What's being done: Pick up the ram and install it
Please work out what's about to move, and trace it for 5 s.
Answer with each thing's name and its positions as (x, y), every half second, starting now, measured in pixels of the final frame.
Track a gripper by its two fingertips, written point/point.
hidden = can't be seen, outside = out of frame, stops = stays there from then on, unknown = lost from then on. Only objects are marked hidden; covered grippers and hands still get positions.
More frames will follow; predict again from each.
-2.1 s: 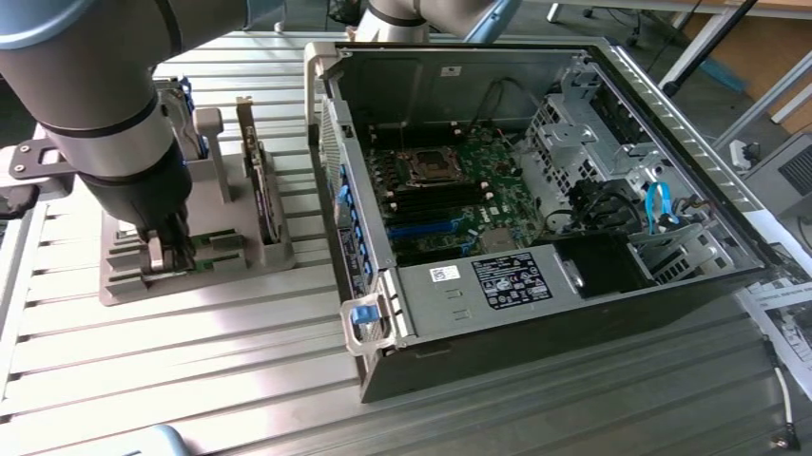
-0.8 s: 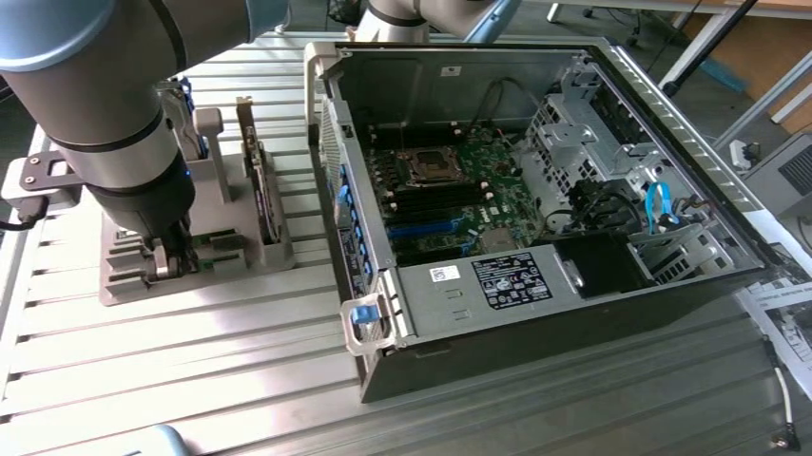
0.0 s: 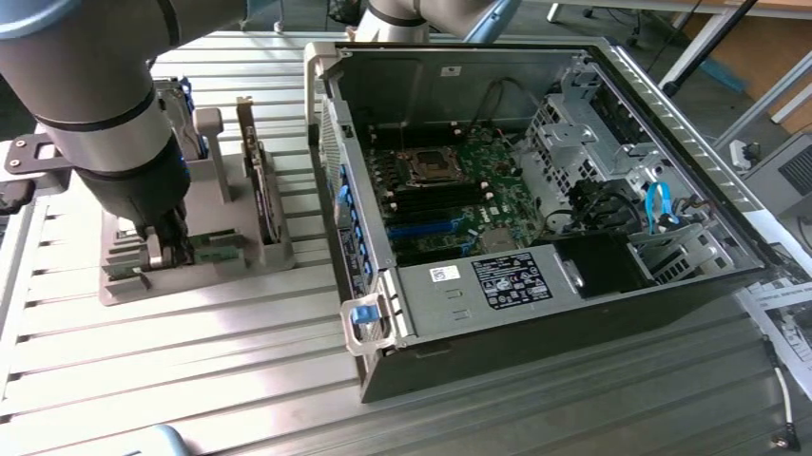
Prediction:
green RAM stick: (171, 261) (163, 247) (154, 233) (146, 219) (137, 205) (143, 194) (152, 184) (161, 174) (170, 163) (195, 162) (220, 160)
black two-finger gripper: (181, 261)/(180, 256) (174, 247)/(173, 242) (167, 233)/(166, 228) (160, 219)/(158, 214) (152, 205)/(151, 200) (159, 194)/(158, 189) (169, 184)/(168, 179) (179, 174)/(178, 169) (189, 163)/(188, 158) (214, 162)/(213, 157) (238, 160)/(238, 155)

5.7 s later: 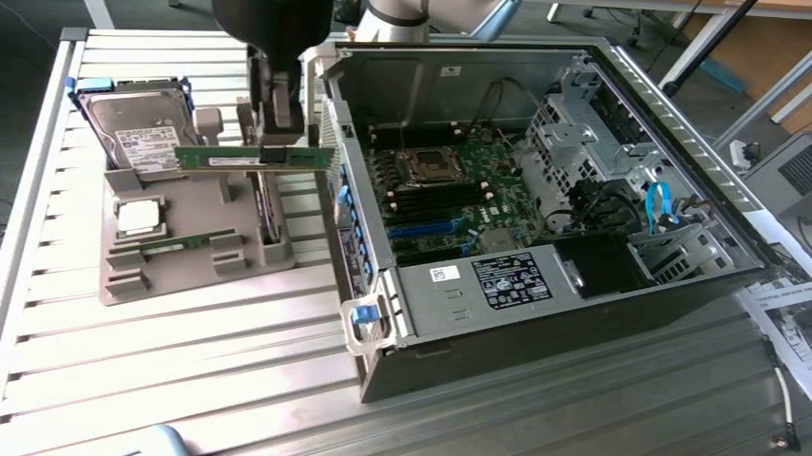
green RAM stick: (255, 158) (276, 158) (299, 157) (323, 155) (347, 147) (371, 134) (394, 126) (416, 125) (436, 123) (456, 122) (477, 121)
black two-finger gripper: (273, 158)/(273, 153) (294, 157)/(295, 151) (315, 155)/(317, 150) (338, 154)/(339, 149) (361, 146)/(363, 141) (386, 134)/(388, 129) (410, 126)/(412, 121) (432, 125)/(434, 120) (455, 124)/(458, 119) (474, 124)/(476, 119) (493, 124)/(496, 119)

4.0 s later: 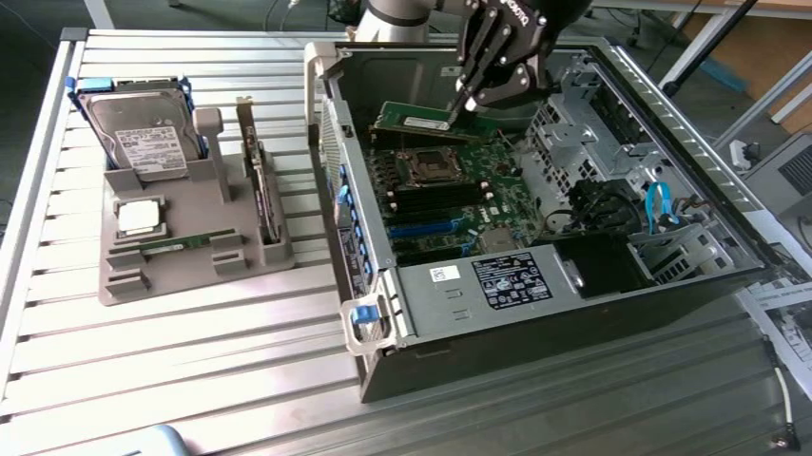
green RAM stick: (436, 123) (456, 122) (477, 121) (493, 121) (500, 122) (507, 124) (511, 123) stops
black two-finger gripper: (455, 124)/(458, 119) (474, 124)/(476, 119) (493, 124)/(496, 119) (509, 124)/(512, 119) (516, 124)/(519, 119) (523, 126)/(525, 121) (526, 125)/(528, 120) stops

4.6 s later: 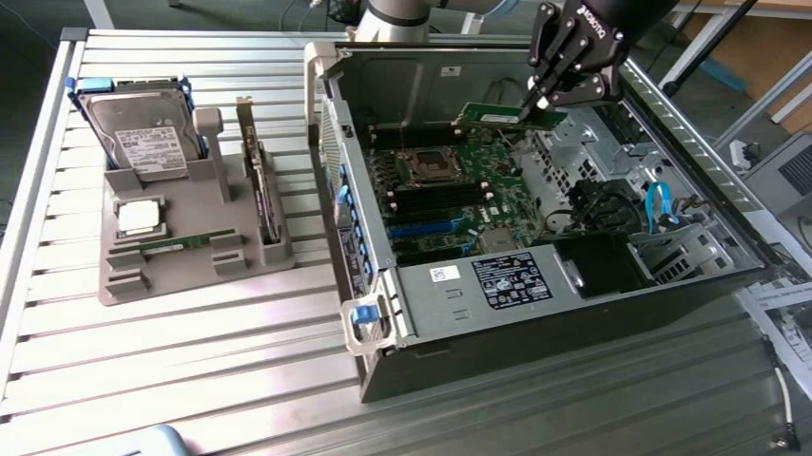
green RAM stick: (510, 117) (514, 119) (518, 121) (522, 123) (519, 128) (511, 135) (500, 141) (488, 147) (478, 151) (472, 153) (467, 159)
black two-finger gripper: (525, 118)/(528, 113) (529, 119)/(531, 114) (534, 121)/(535, 116) (538, 122)/(538, 117) (534, 127)/(534, 122) (527, 134)/(527, 129) (516, 140)/(516, 135) (502, 146)/(502, 141) (492, 150)/(492, 145) (486, 153)/(486, 148) (481, 158)/(481, 153)

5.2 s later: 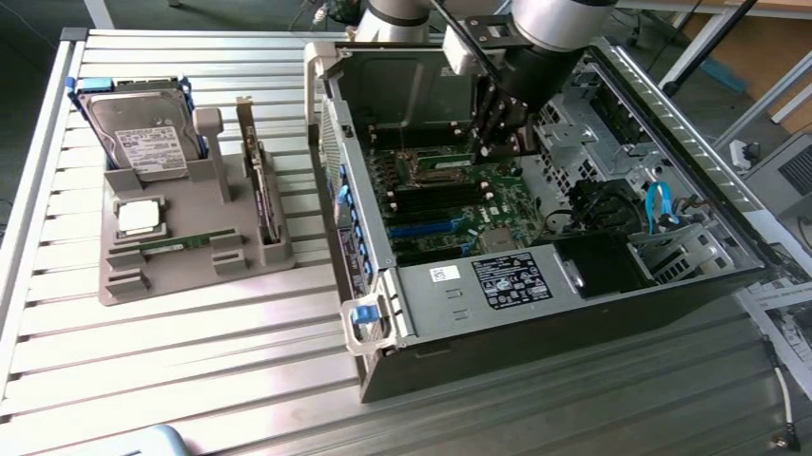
green RAM stick: (464, 161) (461, 167) (458, 172) (454, 179) (450, 185) (447, 191) stops
black two-finger gripper: (478, 160)/(478, 155) (476, 165)/(476, 160) (473, 170)/(473, 165) (470, 177)/(470, 172) (467, 183)/(467, 178) (463, 189)/(463, 184) stops

